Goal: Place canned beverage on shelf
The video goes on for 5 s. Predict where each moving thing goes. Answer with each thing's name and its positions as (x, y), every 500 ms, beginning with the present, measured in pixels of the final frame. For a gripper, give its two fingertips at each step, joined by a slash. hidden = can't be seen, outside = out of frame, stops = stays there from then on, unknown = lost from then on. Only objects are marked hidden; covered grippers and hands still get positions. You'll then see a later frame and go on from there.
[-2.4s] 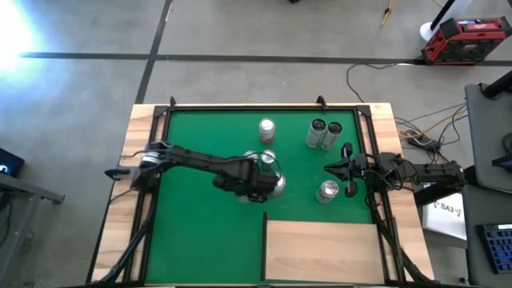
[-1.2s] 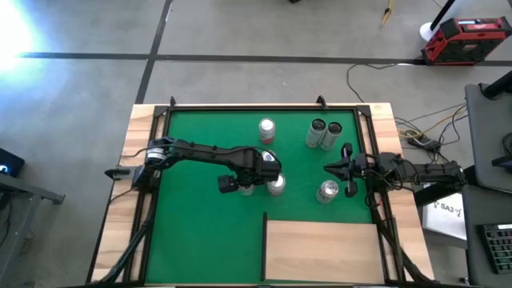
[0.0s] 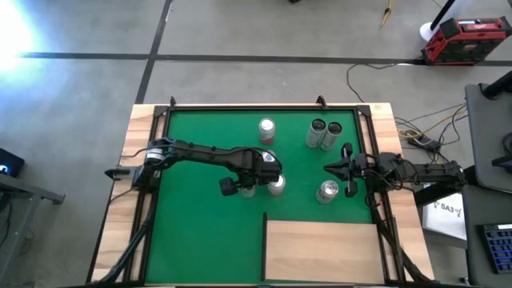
robot's left gripper: (238, 190)/(258, 185) (236, 181)/(257, 186) (246, 151)/(262, 164) (252, 129)/(267, 138) (260, 125)/(275, 135) (260, 124)/(275, 133) (261, 127)/(272, 133) (261, 129)/(271, 134) (261, 127)/(276, 134) stops

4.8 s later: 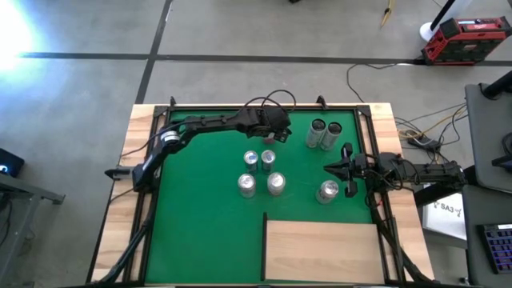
silver and red beverage can: (269, 131) (263, 134) (258, 136) (253, 134) (251, 136) stops
robot's left gripper: (263, 125)/(276, 130) (258, 128)/(271, 132) (251, 132)/(265, 132) (244, 132)/(257, 128) (240, 135)/(254, 129) (239, 136)/(254, 131) (239, 136)/(258, 133) (249, 134)/(269, 138) (238, 132)/(258, 138) (207, 129)/(227, 133) (197, 131)/(212, 136)

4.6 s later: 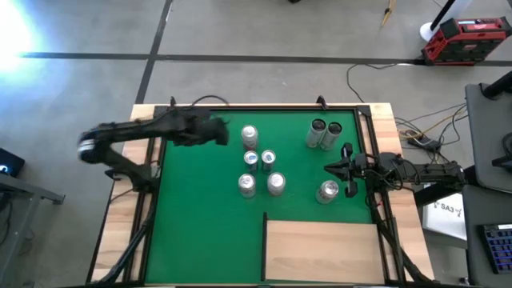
robot's left gripper: (200, 130)/(220, 133) (198, 131)/(213, 137) (205, 130)/(218, 138) (205, 131)/(218, 139) (194, 133)/(207, 141) (189, 132)/(201, 142) (185, 128)/(198, 140) (182, 125)/(195, 137) stops
robot's right gripper: (323, 170)/(323, 168) (323, 170)/(323, 168) (323, 169)/(323, 168) (323, 170)/(323, 168) (323, 170)/(323, 168) (323, 170)/(323, 168) (323, 170)/(323, 168) (323, 170)/(323, 168) (323, 170)/(323, 168) (324, 170)/(324, 169) (328, 148)/(328, 147)

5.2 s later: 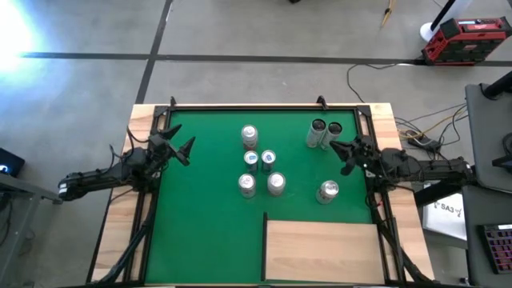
robot's right gripper: (327, 144)/(328, 143) (318, 141)/(319, 140) (317, 142)/(318, 142) (311, 151)/(312, 151) (315, 165)/(316, 165) (315, 169)/(317, 170) (314, 177)/(317, 178) (314, 180)/(317, 182) (312, 184)/(323, 189) (316, 188)/(327, 194) (319, 192)/(332, 200)

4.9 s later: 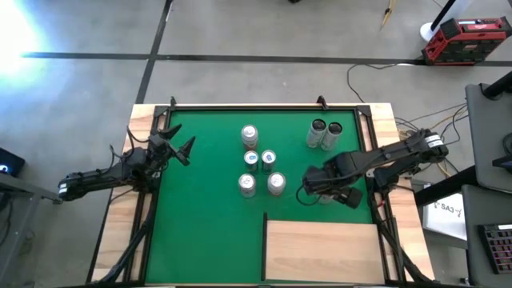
robot's right gripper: (318, 191)/(330, 199) (320, 194)/(335, 199) (319, 192)/(333, 198) (319, 190)/(338, 198) (318, 187)/(337, 195) (314, 186)/(329, 192) (310, 188)/(326, 189) (302, 200)/(316, 194) (303, 220)/(312, 206) (302, 237)/(312, 221) (298, 248)/(311, 235)

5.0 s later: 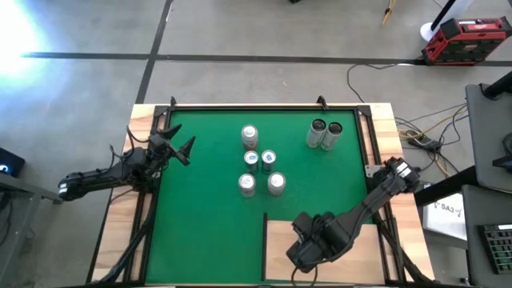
silver beverage can: hidden hidden hidden (311, 248) (310, 247) (308, 246) (304, 245) (303, 242) (300, 242) stops
robot's right gripper: (298, 248)/(311, 235) (297, 251)/(309, 237) (300, 256)/(313, 239) (309, 268)/(325, 255) (304, 264)/(323, 261) (299, 260)/(318, 255) (293, 254)/(311, 247) (292, 250)/(309, 242) (290, 252)/(307, 241) (285, 250)/(302, 236) (285, 247)/(300, 235)

